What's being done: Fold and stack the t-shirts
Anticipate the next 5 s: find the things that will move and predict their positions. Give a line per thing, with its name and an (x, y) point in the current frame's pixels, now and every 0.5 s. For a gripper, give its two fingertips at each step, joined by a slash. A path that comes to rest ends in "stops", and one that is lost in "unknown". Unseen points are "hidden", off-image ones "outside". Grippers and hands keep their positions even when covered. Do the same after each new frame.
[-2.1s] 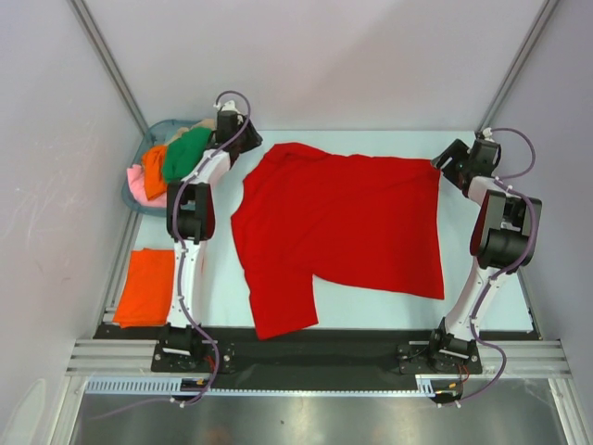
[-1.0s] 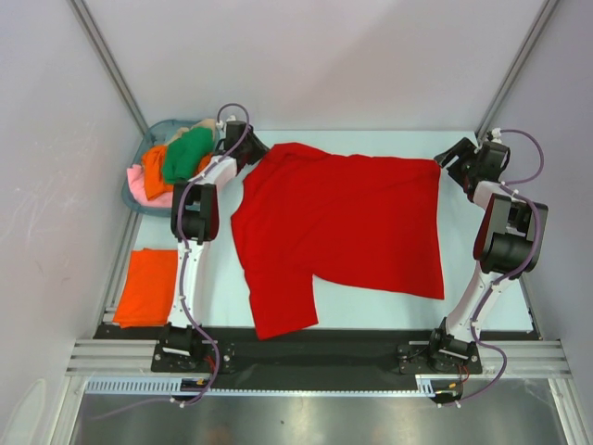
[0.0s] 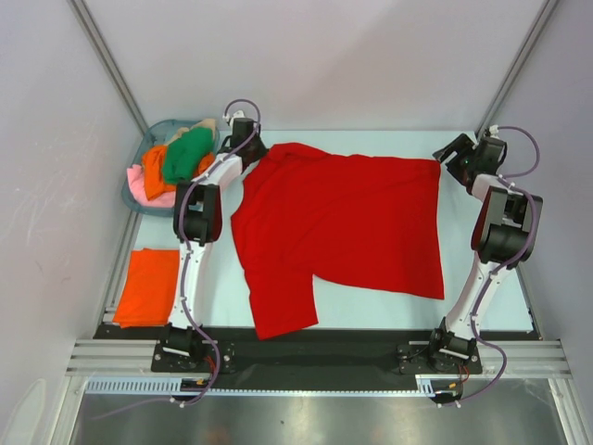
robot's left gripper: (266, 151)/(266, 151) (268, 135)/(268, 135) (273, 121)/(273, 121) (279, 127)/(279, 127) (280, 126)/(280, 126) (275, 113)/(275, 113) (269, 105)/(269, 105) stops
robot's right gripper: (435, 155)/(450, 169) (437, 154)/(451, 169) (441, 153)/(451, 161) (432, 157)/(440, 161) (439, 161)/(439, 161) (440, 155)/(440, 155) (446, 138)/(446, 138) (432, 149)/(445, 156) (434, 157)/(443, 162) (434, 161)/(437, 163) (435, 159)/(435, 159)

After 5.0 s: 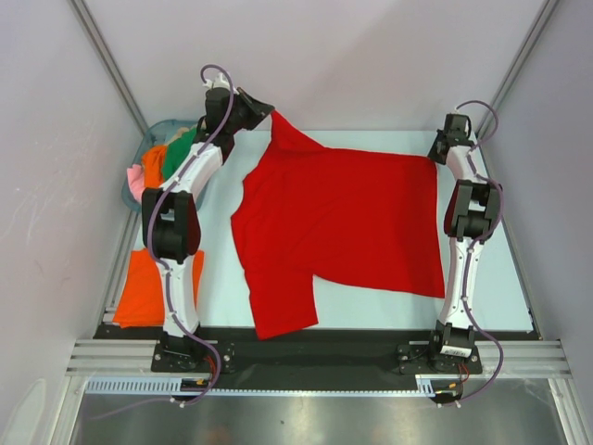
red t-shirt: (331, 223) (331, 225) (332, 231) (330, 238) stops
robot's left gripper: (272, 108)/(272, 108) (263, 129)/(263, 129) (251, 141)/(251, 141) (244, 170)/(244, 170) (243, 190)/(243, 190) (244, 208)/(244, 208) (244, 212)/(244, 212) (226, 214)/(242, 204) (245, 181)/(260, 176) (249, 172)/(263, 168) (256, 174)/(258, 173)
robot's right gripper: (435, 159)/(435, 159) (438, 146)/(438, 146) (442, 160)/(442, 160) (439, 179)/(439, 179) (439, 193)/(439, 193) (442, 196)/(442, 196) (444, 199)/(444, 199) (443, 195)/(462, 208) (431, 188)/(446, 199) (431, 185)/(446, 196) (428, 185)/(436, 191)

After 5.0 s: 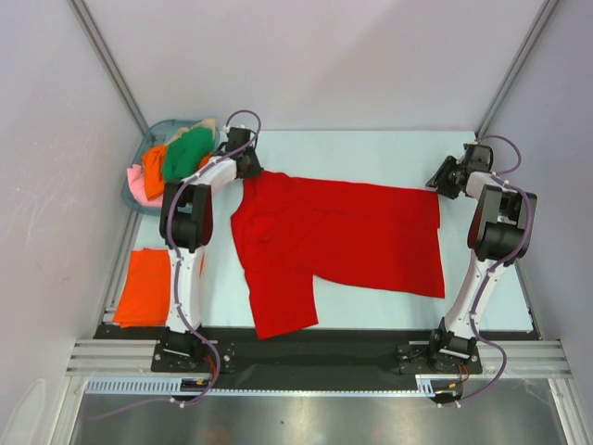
robot's left gripper: (256, 174)/(259, 173) (250, 170)/(254, 169) (227, 185)/(241, 178) (237, 234)/(244, 231) (245, 233)/(251, 230) (246, 237)/(252, 234) (251, 235)/(251, 235) (251, 217)/(251, 217) (251, 208)/(251, 208) (251, 202)/(251, 202) (252, 167)/(252, 167)
robot's right gripper: (428, 185)/(437, 191) (439, 184)/(442, 186) (446, 185)/(462, 197) (434, 194)/(451, 206) (432, 193)/(449, 205) (432, 193)/(449, 205) (433, 194)/(449, 205) (437, 216)/(446, 226) (436, 216)/(442, 224) (436, 218)/(438, 221) (439, 203)/(439, 203)

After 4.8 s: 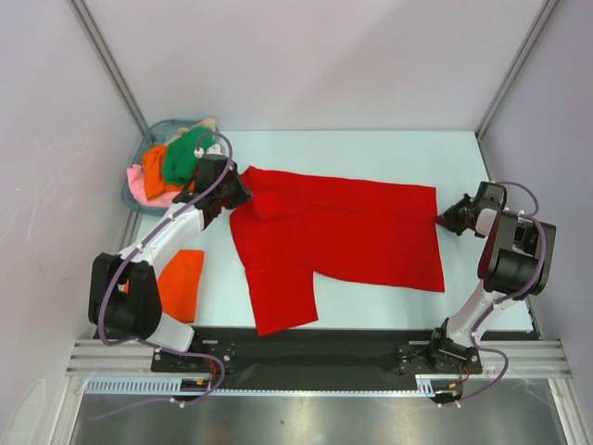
red t-shirt: (327, 237) (327, 233) (329, 224) (330, 220) (328, 226) (328, 230) stops
robot's left gripper: (251, 194)/(251, 194) (262, 141)/(262, 141) (265, 112)/(265, 112) (266, 103)/(266, 103) (261, 128)/(261, 128) (253, 147)/(253, 147) (252, 167)/(252, 167) (247, 166)/(247, 166) (245, 168)/(245, 168) (247, 179)/(247, 179) (247, 187)/(247, 187)
robot's right gripper: (436, 219)/(436, 219) (440, 173)/(440, 173) (440, 157)/(440, 157) (443, 148)/(443, 148) (441, 166)/(441, 166) (440, 178)/(440, 178) (436, 193)/(436, 193) (438, 195)/(438, 195) (439, 199)/(439, 199) (437, 205)/(437, 205) (433, 200)/(441, 207)

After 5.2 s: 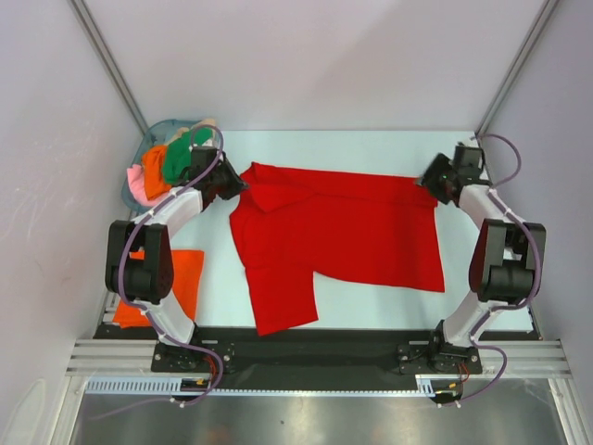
robot's left gripper: (248, 187)/(248, 187) (251, 162)/(251, 162) (261, 167)/(261, 167) (264, 155)/(264, 155) (264, 156)/(264, 156) (263, 158)/(263, 158) (260, 174)/(260, 174) (255, 195)/(255, 195) (255, 211)/(255, 211) (235, 199)/(250, 190) (247, 186)/(257, 183)
robot's right gripper: (414, 183)/(428, 193) (301, 210)/(305, 212) (281, 199)/(284, 201) (275, 193)/(279, 196) (272, 188)/(274, 191) (274, 193)/(274, 193) (283, 194)/(283, 194) (286, 201)/(286, 201) (298, 215)/(299, 216) (334, 191)/(343, 195) (305, 215)/(309, 217)

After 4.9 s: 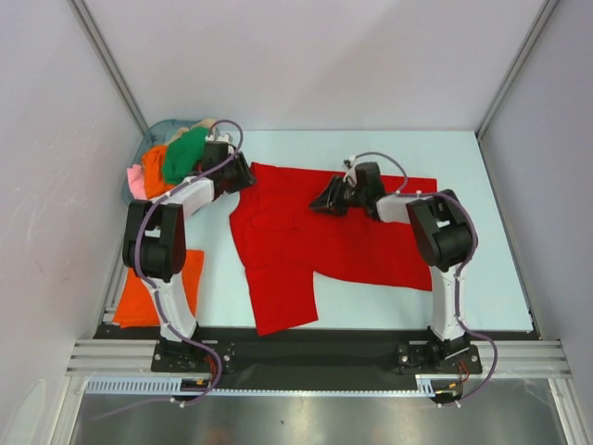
robot's left gripper: (246, 185)/(256, 181) (260, 196)/(268, 193) (260, 193)/(268, 190) (263, 194)/(268, 192) (291, 219)/(300, 217) (289, 226)/(299, 225) (291, 227)/(298, 226) (288, 224)/(291, 224) (287, 223)/(290, 223) (288, 223)/(288, 222) (283, 220)/(289, 219)
robot's right gripper: (309, 207)/(314, 210) (299, 224)/(300, 226) (296, 225)/(297, 225) (300, 223)/(300, 223) (297, 224)/(298, 226) (305, 231)/(306, 232) (307, 228)/(309, 230) (298, 225)/(300, 227) (294, 224)/(296, 226) stops

